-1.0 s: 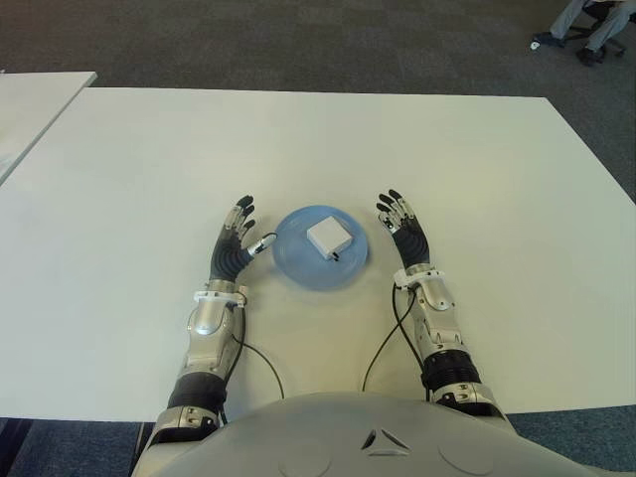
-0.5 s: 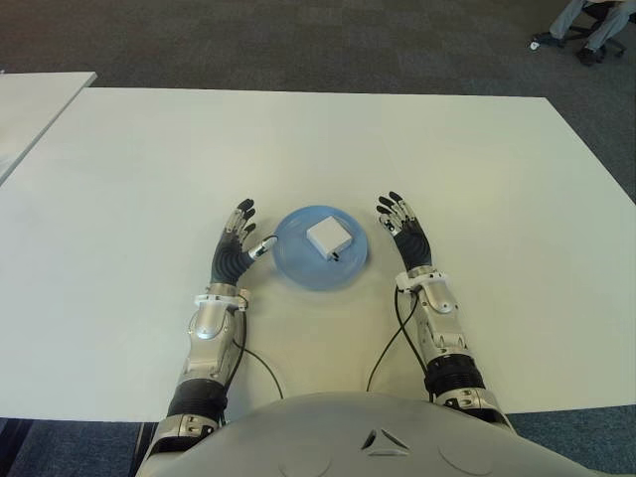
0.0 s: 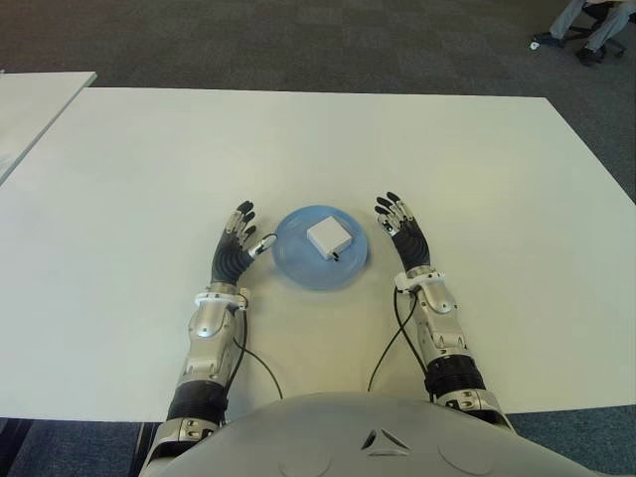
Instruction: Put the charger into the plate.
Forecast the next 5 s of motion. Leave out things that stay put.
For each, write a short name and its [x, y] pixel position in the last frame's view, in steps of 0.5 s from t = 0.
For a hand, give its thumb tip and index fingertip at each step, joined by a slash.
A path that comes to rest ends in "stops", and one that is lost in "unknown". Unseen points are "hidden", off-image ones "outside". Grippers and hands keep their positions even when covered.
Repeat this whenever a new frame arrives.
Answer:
left robot hand: [274, 236]/[249, 203] [271, 233]/[246, 203] [268, 230]/[245, 201] [269, 227]/[247, 200] [270, 223]/[249, 196] stops
right robot hand: [380, 217]/[389, 193] [377, 218]/[385, 194] [374, 220]/[381, 196] [372, 220]/[379, 196] [371, 220]/[378, 196] [370, 220]/[377, 197] [370, 222]/[377, 197] [368, 222]/[377, 197] stops

